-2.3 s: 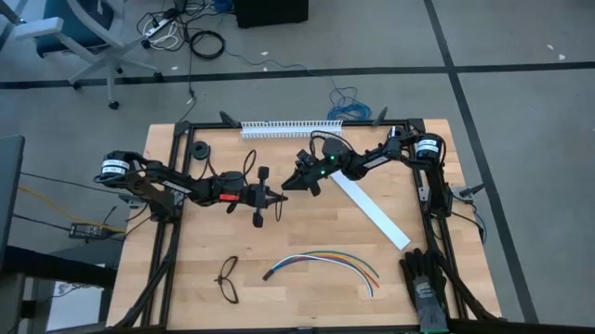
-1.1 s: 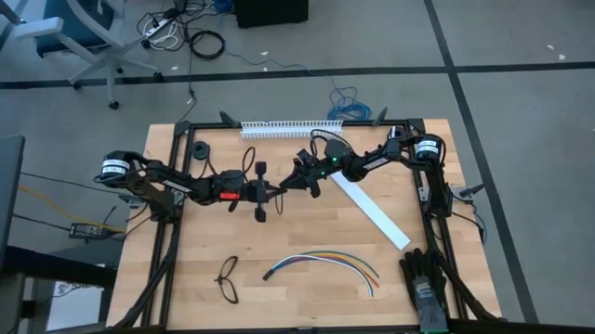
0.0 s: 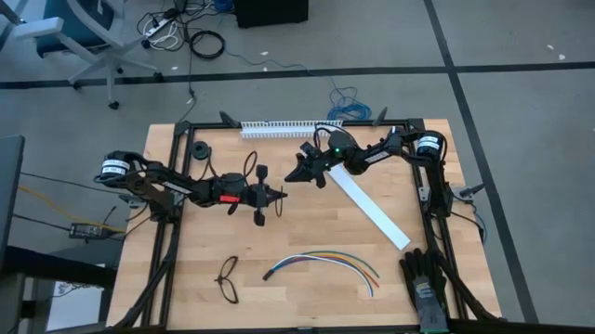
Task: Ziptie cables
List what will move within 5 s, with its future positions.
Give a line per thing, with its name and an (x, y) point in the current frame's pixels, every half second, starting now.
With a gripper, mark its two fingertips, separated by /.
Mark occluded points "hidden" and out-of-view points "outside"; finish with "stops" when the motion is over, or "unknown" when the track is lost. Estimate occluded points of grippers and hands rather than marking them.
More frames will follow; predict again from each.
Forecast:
black zip tie: (280, 203) (280, 203) (281, 202) (281, 201) (280, 202) (280, 203) (278, 203) (271, 200) (263, 197) (258, 201) (258, 205)
robot's left gripper: (287, 195)/(287, 195) (287, 194)/(287, 194) (287, 193)/(287, 193) (287, 192)/(287, 192) (287, 192)/(287, 192) (287, 197)/(287, 197) (287, 204)/(287, 204) (286, 204)/(286, 204) (276, 202)/(276, 202) (266, 206)/(266, 206) (266, 210)/(266, 210)
robot's right gripper: (286, 181)/(286, 180) (282, 188)/(280, 184) (286, 184)/(285, 182) (281, 187)/(279, 183) (280, 189)/(278, 187) (278, 186)/(278, 186) (278, 176)/(278, 176) (286, 186)/(285, 184) (297, 196)/(294, 193) (292, 226)/(290, 220) (279, 240)/(276, 232)

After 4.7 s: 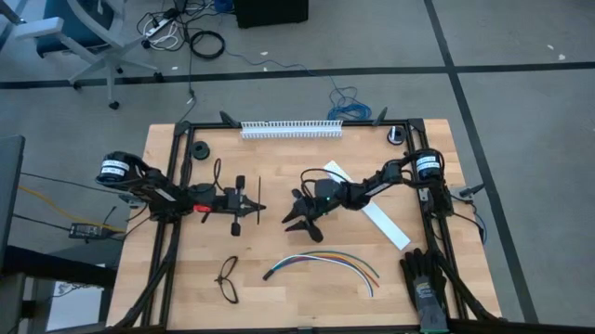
black zip tie: (258, 203) (258, 206) (258, 208) (258, 212) (258, 215) (258, 215) (258, 215) (257, 212) (257, 208) (260, 209) (262, 209)
multicolored cable bundle: (328, 261) (328, 261) (328, 261) (328, 261) (328, 261) (328, 261) (328, 261) (327, 254) (325, 247) (314, 241) (313, 238)
robot's left gripper: (266, 208)/(266, 208) (266, 211)/(266, 211) (266, 212)/(266, 212) (266, 216)/(266, 216) (265, 219)/(265, 219) (264, 221)/(264, 221) (264, 221)/(264, 221) (265, 219)/(265, 219) (265, 211)/(265, 211) stops
robot's right gripper: (285, 230)/(282, 223) (276, 245)/(274, 238) (280, 259)/(278, 252) (276, 267)/(274, 259) (271, 270)/(270, 262) (280, 277)/(277, 270) (282, 275)/(281, 269) (278, 250)/(278, 249) (277, 226)/(277, 226) (264, 223)/(264, 223) (266, 224)/(266, 224)

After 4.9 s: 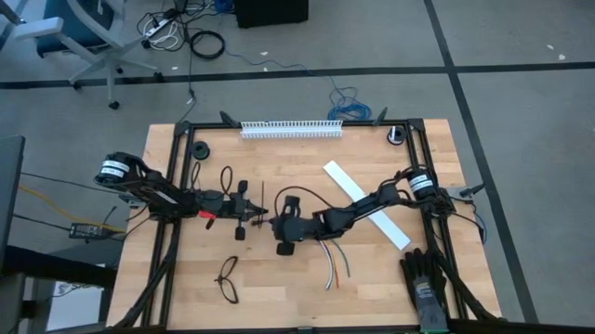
black zip tie: (261, 209) (264, 212) (262, 211) (260, 209) (261, 202) (270, 201) (278, 199) (286, 197) (290, 197) stops
robot's left gripper: (268, 212)/(268, 212) (271, 213)/(271, 213) (267, 213)/(267, 213) (267, 212)/(267, 212) (262, 205)/(262, 205) (275, 202)/(275, 202) (292, 205)/(292, 205) (293, 201)/(293, 201) (296, 200)/(296, 200) stops
robot's right gripper: (269, 220)/(269, 220) (262, 226)/(262, 225) (269, 228)/(269, 221) (262, 210)/(262, 204) (271, 199)/(271, 194) (280, 196)/(279, 191) (289, 205)/(289, 201) (298, 192)/(298, 189) (293, 193)/(293, 190) stops

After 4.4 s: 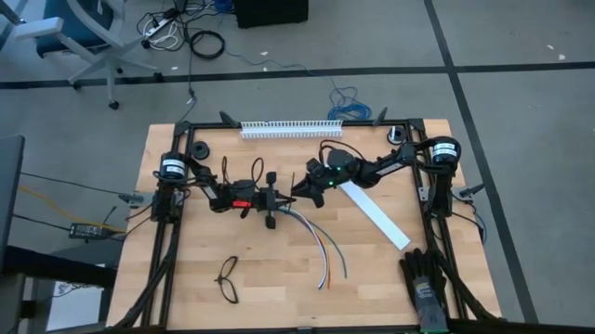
multicolored cable bundle: (313, 232) (314, 232) (314, 231) (314, 231) (314, 231) (314, 230) (315, 229) (316, 227) (317, 225) (318, 222) (318, 220)
robot's right gripper: (291, 194)/(291, 190) (291, 193)/(291, 193) (292, 194)/(292, 194) (292, 194)/(292, 194) (292, 191)/(292, 191) (292, 190)/(292, 190) (291, 188)/(291, 188) (289, 185)/(289, 185) (289, 184)/(289, 184) (289, 176)/(289, 176) (288, 183)/(288, 183)

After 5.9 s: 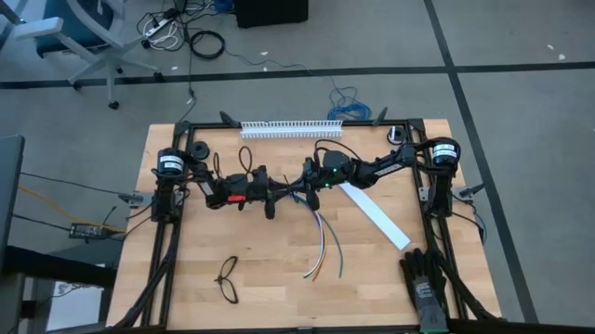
robot's left gripper: (291, 186)/(292, 191) (292, 192)/(293, 196) (295, 189)/(295, 193) (296, 193)/(297, 194) (296, 192)/(296, 193) (295, 202)/(295, 203) (295, 196)/(296, 197) (295, 194)/(295, 195) stops
robot's right gripper: (287, 188)/(287, 188) (287, 187)/(287, 187) (287, 187)/(287, 187) (287, 186)/(287, 186) (286, 171)/(286, 171) (290, 142)/(290, 142) (296, 167)/(296, 167) (293, 186)/(293, 183) stops

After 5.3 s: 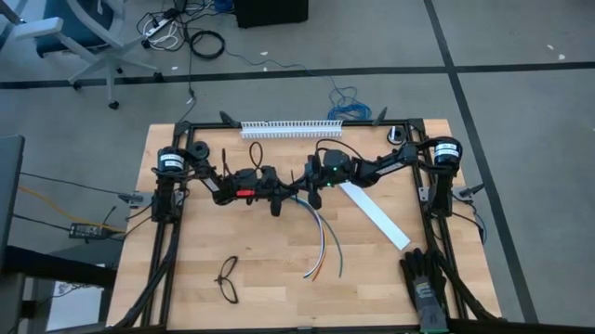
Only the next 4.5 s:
black zip tie: (294, 187) (293, 185) (293, 181) (293, 178) stops
robot's left gripper: (299, 191)/(299, 192) (299, 190)/(299, 191) (298, 195)/(298, 196) (295, 200)/(296, 201) (293, 202)/(294, 203) (294, 201)/(294, 202) (292, 199)/(292, 201) (292, 198)/(293, 200) (294, 197)/(295, 198) (297, 196)/(297, 198)
robot's right gripper: (290, 185)/(290, 185) (290, 171)/(290, 171) (289, 155)/(289, 155) (292, 141)/(292, 141) (294, 133)/(294, 133) (294, 139)/(294, 139) (297, 177)/(297, 177) (292, 193)/(292, 190) stops

